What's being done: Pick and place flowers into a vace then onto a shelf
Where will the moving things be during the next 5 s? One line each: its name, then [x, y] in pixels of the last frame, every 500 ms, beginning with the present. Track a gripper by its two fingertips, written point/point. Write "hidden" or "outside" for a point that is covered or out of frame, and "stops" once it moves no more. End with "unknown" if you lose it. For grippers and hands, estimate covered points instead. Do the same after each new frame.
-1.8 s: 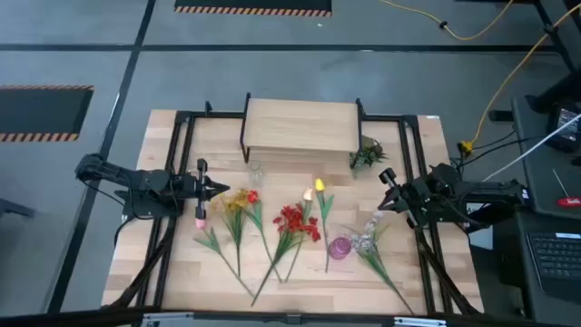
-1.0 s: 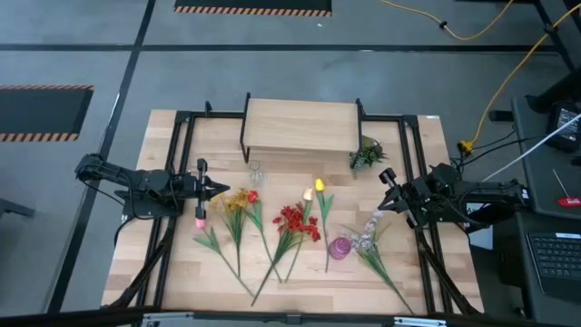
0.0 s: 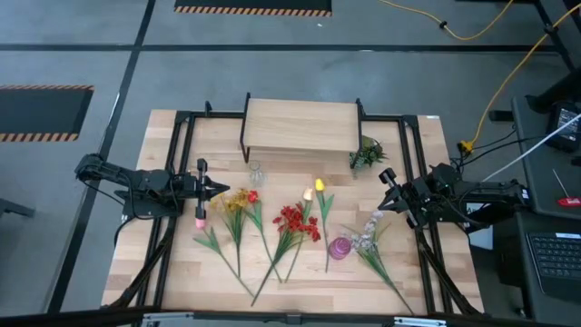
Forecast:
robot's left gripper: [231, 188]/[231, 188] [231, 188]/[231, 188] [231, 188]/[231, 189] [231, 188]/[231, 188] [231, 188]/[231, 188] [231, 188]/[231, 188] [231, 188]/[231, 188] [231, 188]/[231, 188] [231, 188]/[231, 188] [230, 182]/[230, 182] [228, 174]/[228, 175]
robot's right gripper: [380, 209]/[379, 208] [380, 209]/[379, 208] [380, 209]/[379, 208] [380, 209]/[379, 208] [380, 209]/[379, 208] [380, 209]/[379, 208] [380, 209]/[379, 208] [379, 209]/[379, 208] [380, 209]/[379, 208] [371, 199]/[371, 199] [362, 185]/[362, 185]

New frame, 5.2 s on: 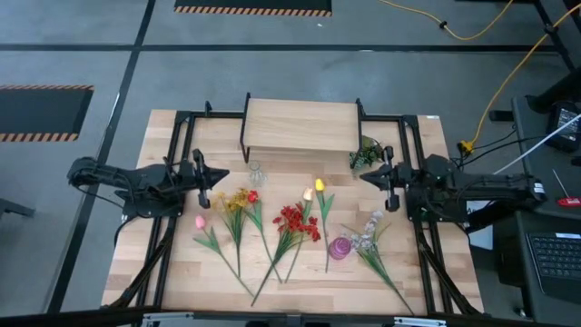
robot's left gripper: [231, 172]/[231, 173] [241, 168]/[241, 168] [244, 164]/[244, 164] [247, 176]/[247, 176] [247, 185]/[247, 185] [246, 205]/[246, 205] [240, 224]/[240, 224] [238, 227]/[240, 229] [228, 235]/[237, 241] [231, 233]/[241, 236] [235, 238]/[245, 240]
robot's right gripper: [359, 176]/[359, 176] [349, 165]/[349, 165] [348, 160]/[348, 159] [347, 160]/[347, 159] [347, 160]/[347, 159] [347, 161]/[347, 160] [347, 163]/[347, 162] stops

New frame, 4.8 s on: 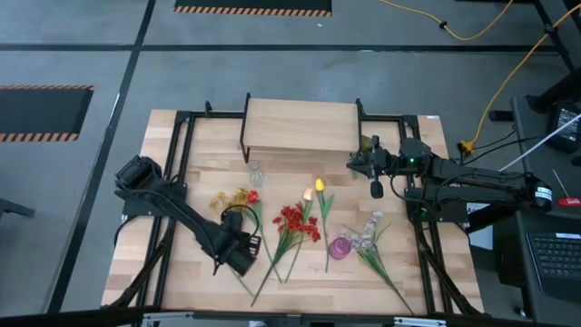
yellow flower bunch: [234, 218] [234, 218] [234, 218] [235, 218] [234, 215] [235, 196] [241, 184] [251, 190] [261, 203] [266, 206] [263, 195]
robot's left gripper: [234, 235]/[243, 238] [234, 239]/[244, 240] [233, 238]/[242, 239] [235, 237]/[242, 238] [232, 235]/[233, 235] [232, 217]/[233, 217] [235, 198]/[236, 198] [244, 203]/[245, 204] [252, 214]/[253, 215] [258, 218]/[258, 219] [262, 204]/[262, 206]

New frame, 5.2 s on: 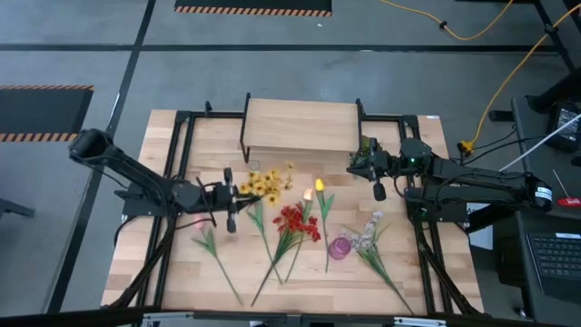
yellow flower bunch: [261, 190] [255, 164] [260, 153] [248, 150] [248, 150] [250, 147] [252, 147] [251, 148] [251, 150] [253, 152] [255, 152]
robot's left gripper: [261, 195]/[261, 196] [262, 168]/[263, 169] [262, 156]/[263, 158] [254, 155]/[254, 156] [254, 155]/[254, 156] [254, 152]/[254, 153] [260, 153]/[260, 154] [262, 156]/[263, 157] [255, 159]/[255, 160] stops

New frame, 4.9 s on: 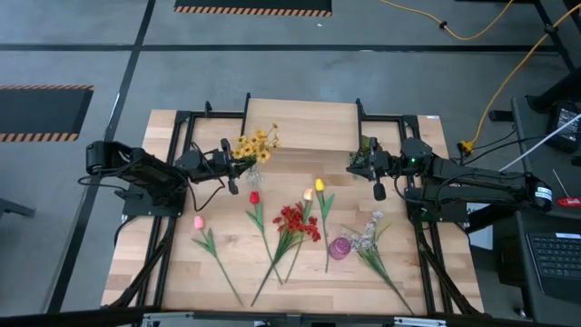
robot's left gripper: [256, 159]/[257, 162] [256, 158]/[258, 165] [256, 158]/[258, 168] [251, 157]/[253, 167] [249, 159]/[250, 169] [245, 158]/[246, 169] [239, 156]/[240, 167] [232, 155]/[233, 167] [239, 189]/[239, 190] [263, 210]/[263, 210] [274, 229]/[274, 229]
robot's right gripper: [347, 170]/[347, 169] [347, 171]/[347, 170] [347, 171]/[347, 170] [347, 172]/[347, 171] [347, 172]/[347, 170] [347, 172]/[347, 170] [347, 172]/[347, 170] [347, 172]/[347, 170] [347, 171]/[347, 170] [347, 174]/[347, 173] [347, 183]/[347, 182]

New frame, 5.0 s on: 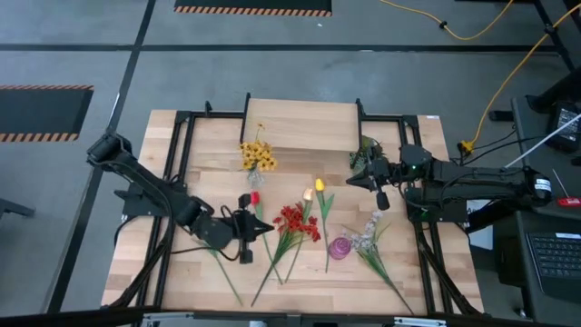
red flower bunch: [289, 237] [289, 237] [289, 237] [289, 237] [289, 237] [289, 237] [289, 237] [292, 243] [294, 239] [293, 221] [297, 210]
peach tulip: [302, 224] [302, 224] [302, 224] [302, 224] [302, 224] [302, 224] [302, 224] [311, 233] [313, 238] [295, 232] [289, 229]
robot's left gripper: [274, 229]/[274, 229] [270, 243]/[270, 243] [271, 242]/[271, 243] [270, 241]/[276, 249] [273, 246]/[279, 256] [275, 254]/[281, 264] [273, 256]/[279, 265] [276, 259]/[277, 261] [277, 252]/[277, 252] [275, 236]/[275, 237] [276, 217]/[276, 217]

